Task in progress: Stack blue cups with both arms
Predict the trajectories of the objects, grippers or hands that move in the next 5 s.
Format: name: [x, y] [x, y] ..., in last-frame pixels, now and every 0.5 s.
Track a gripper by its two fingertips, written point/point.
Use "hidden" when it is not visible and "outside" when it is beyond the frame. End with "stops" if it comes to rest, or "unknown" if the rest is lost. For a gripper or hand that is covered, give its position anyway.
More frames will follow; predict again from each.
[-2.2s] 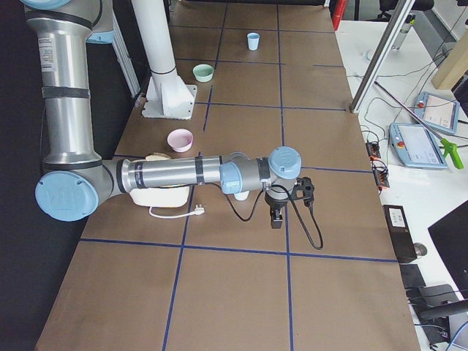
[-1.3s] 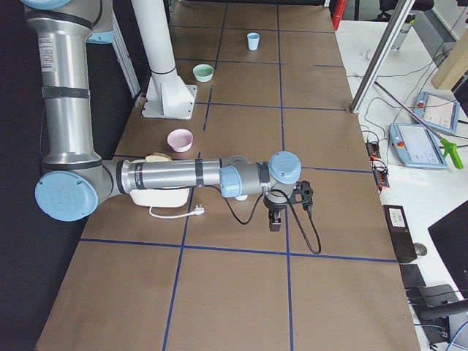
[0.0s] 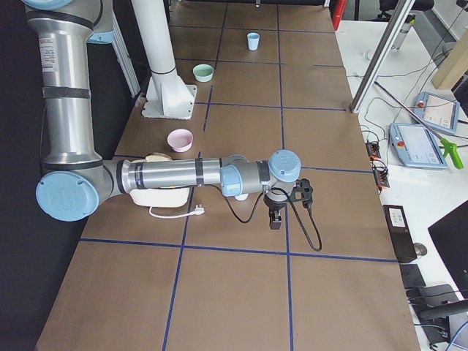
light blue cup: [253, 41] [253, 41] [253, 41] [253, 41] [254, 43] [255, 47] [259, 75] [255, 90] [248, 97] stops
left gripper: [257, 8]/[257, 5] [254, 22]/[254, 19] [253, 31]/[253, 28] [254, 36]/[254, 33] [255, 39]/[255, 37] [256, 42]/[256, 40] [259, 70]/[259, 68] [255, 86]/[254, 83] [248, 95]/[248, 91] [252, 90]/[251, 86] [256, 85]/[256, 80]
right gripper: [275, 229]/[275, 222] [275, 227]/[275, 219] [275, 226]/[275, 218] [274, 225]/[274, 218] [274, 225]/[274, 218] [274, 225]/[274, 217] [274, 223]/[274, 216] [275, 221]/[275, 214] [277, 218]/[276, 211] [271, 214]/[271, 207] [264, 211]/[264, 203]

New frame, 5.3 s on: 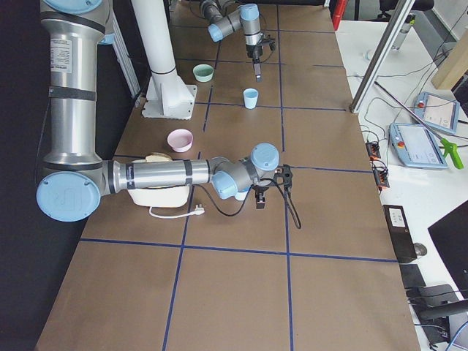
light blue cup: [241, 189] [241, 189] [241, 190] [241, 192] [242, 192] hidden hidden [259, 81] [257, 85] [254, 90] [251, 96]
left gripper: [259, 81]/[258, 77] [261, 80]/[260, 75] [262, 78]/[261, 74] [262, 77]/[262, 73] [265, 72]/[264, 68] [278, 41]/[278, 37] [279, 24]/[279, 20] [279, 22]/[279, 18] stops
right gripper: [260, 208]/[260, 201] [244, 210]/[245, 203] [239, 210]/[239, 203] [240, 210]/[240, 203] [241, 207]/[241, 201] [249, 166]/[249, 163] [256, 122]/[256, 119] [255, 93]/[256, 90] [253, 88]/[254, 85] [250, 91]/[251, 87] [247, 94]/[248, 90]

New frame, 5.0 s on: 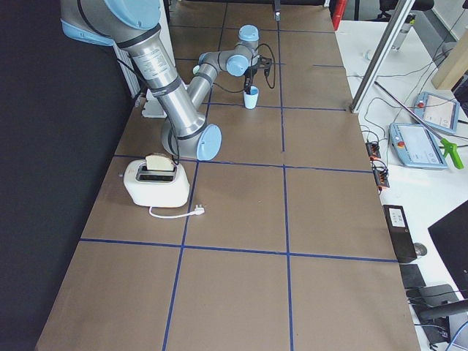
right gripper: [247, 94]/[248, 90] [255, 128]/[255, 123] [262, 162]/[262, 156] [267, 196]/[267, 189] [263, 227]/[262, 220] [263, 234]/[262, 227] [263, 241]/[262, 233] [263, 243]/[263, 235] stops

